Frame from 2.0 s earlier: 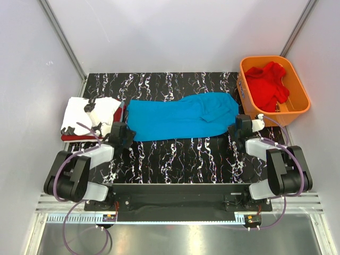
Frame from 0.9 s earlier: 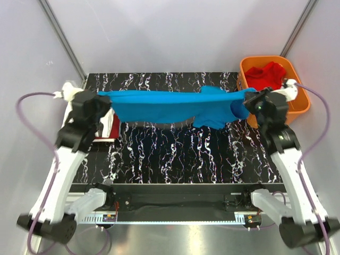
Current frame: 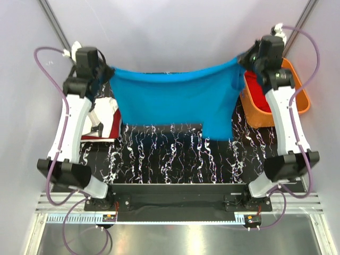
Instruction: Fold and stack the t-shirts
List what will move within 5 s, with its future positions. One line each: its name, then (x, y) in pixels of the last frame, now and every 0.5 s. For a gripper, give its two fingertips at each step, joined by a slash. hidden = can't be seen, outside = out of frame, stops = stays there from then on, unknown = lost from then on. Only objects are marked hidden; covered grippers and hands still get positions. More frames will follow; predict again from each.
blue t-shirt: (180, 99) (178, 72) (184, 119) (183, 127) (182, 134) stops
left gripper: (114, 70)/(113, 74) (122, 75)/(120, 79) (126, 129)/(124, 133) (117, 133)/(122, 140) (110, 129)/(121, 141) (116, 96)/(127, 113) (124, 83)/(131, 100) (131, 81)/(134, 98) (132, 82)/(134, 99) (132, 85)/(134, 99) (133, 97)/(135, 101)
right gripper: (239, 58)/(240, 63) (240, 69)/(241, 73) (234, 120)/(236, 125) (236, 130)/(241, 140) (237, 130)/(246, 145) (226, 95)/(238, 106) (218, 84)/(229, 92) (216, 86)/(226, 94) (217, 88)/(224, 94) (218, 91)/(222, 94) (218, 88)/(222, 90)

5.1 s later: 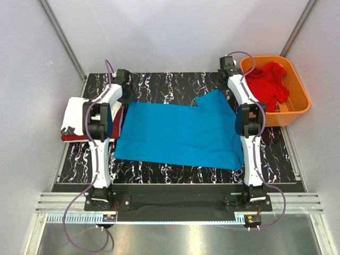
blue t-shirt: (182, 134) (182, 133) (183, 133) (181, 135) (181, 137) (180, 139) (180, 142) (179, 144) stops
left gripper: (133, 98)/(135, 101) (131, 100)/(132, 102) (127, 103)/(128, 105) (125, 108)/(126, 111) (125, 111)/(125, 113) (124, 113)/(125, 116) (125, 118)/(124, 122) (126, 130)/(124, 134) (128, 123)/(127, 133) (153, 114)/(157, 126) (201, 119)/(198, 130)
right gripper: (218, 88)/(222, 90) (219, 86)/(222, 88) (223, 85)/(225, 87) (227, 101)/(230, 105) (230, 108)/(232, 112) (232, 115)/(235, 119) (231, 125)/(236, 131) (224, 141)/(236, 152) (220, 137)/(234, 149) (219, 132)/(233, 141) (227, 140)/(239, 151)

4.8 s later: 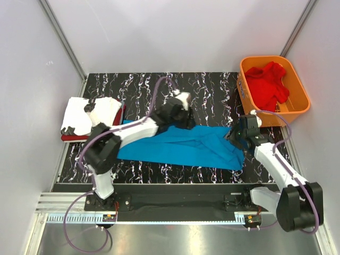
left gripper: (193, 117)/(191, 129) (217, 123)/(213, 134) (215, 133)/(211, 138) (208, 139)/(205, 142) (218, 128)/(213, 138) (213, 135)/(209, 139) (205, 140)/(202, 143) (203, 144)/(199, 147) (200, 148)/(196, 151) (198, 152)/(193, 155) (197, 153)/(192, 156)
right gripper: (225, 137)/(237, 147) (231, 147)/(242, 159) (231, 147)/(242, 159) (231, 147)/(242, 159) (231, 147)/(242, 159) (231, 147)/(242, 158) (230, 148)/(240, 159) (226, 148)/(238, 158) (222, 148)/(235, 156) stops

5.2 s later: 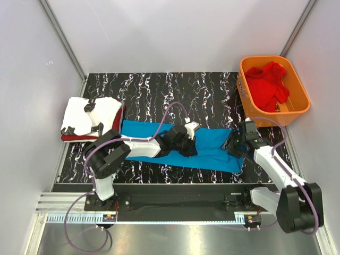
left gripper: (197, 153)/(192, 156) (196, 154)/(191, 157) (196, 154)/(191, 156) (196, 152)/(188, 156) (207, 142)/(197, 146) (202, 151)/(193, 153) (195, 158)/(188, 160) (179, 139)/(176, 150) (164, 121)/(165, 141) (154, 119)/(157, 140) (147, 119)/(151, 140)
right gripper: (223, 148)/(236, 157) (226, 149)/(235, 155) (224, 150)/(237, 157) (223, 162)/(237, 169) (221, 154)/(235, 164) (218, 153)/(232, 161) (215, 152)/(229, 159) (221, 154)/(234, 165) (226, 156)/(238, 170) (226, 159)/(235, 170) (224, 151)/(230, 157)

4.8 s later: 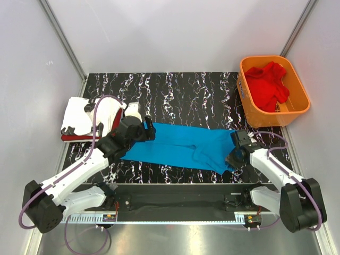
blue t-shirt: (179, 147) (175, 139) (168, 118) (167, 112) (167, 112) (167, 112) (184, 124) (192, 130) stops
left gripper: (148, 118)/(152, 139) (146, 120)/(150, 140) (148, 123)/(151, 141) (155, 124)/(153, 142) (164, 134)/(158, 150) (162, 145)/(159, 150) (199, 157)/(194, 165) (201, 147)/(198, 163) (177, 136)/(175, 156) (165, 143)/(164, 160) (163, 153)/(161, 167)
right gripper: (226, 161)/(232, 168) (222, 136)/(227, 141) (207, 93)/(211, 97) (207, 90)/(211, 94) (208, 90)/(213, 94) (209, 90)/(214, 94) (213, 87)/(218, 93) (214, 85)/(222, 94) (215, 84)/(224, 92) (214, 83)/(223, 90) (211, 86)/(216, 90)

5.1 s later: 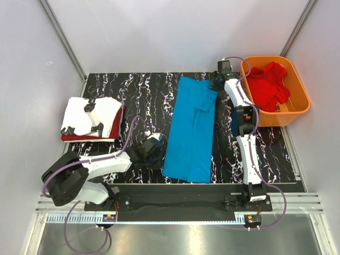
blue t-shirt: (191, 130) (189, 131) (188, 131) (188, 131) (188, 131) (188, 131) (188, 131) (188, 129) (187, 124) (187, 114) (188, 112)
left gripper: (162, 156)/(160, 169) (161, 155)/(160, 168) (161, 150)/(164, 165) (163, 151)/(168, 167) (164, 165)/(168, 177) (165, 168)/(168, 179) (166, 169)/(169, 178) (167, 171)/(168, 174) (166, 156)/(167, 159) (165, 128)/(166, 131) (165, 119)/(166, 122)
right gripper: (210, 87)/(215, 90) (204, 96)/(211, 99) (206, 109)/(216, 114) (208, 135)/(220, 140) (208, 165)/(219, 170) (209, 172)/(219, 177) (210, 175)/(216, 179) (209, 170)/(212, 173) (206, 152)/(209, 155) (207, 122)/(209, 125) (206, 107)/(208, 110)

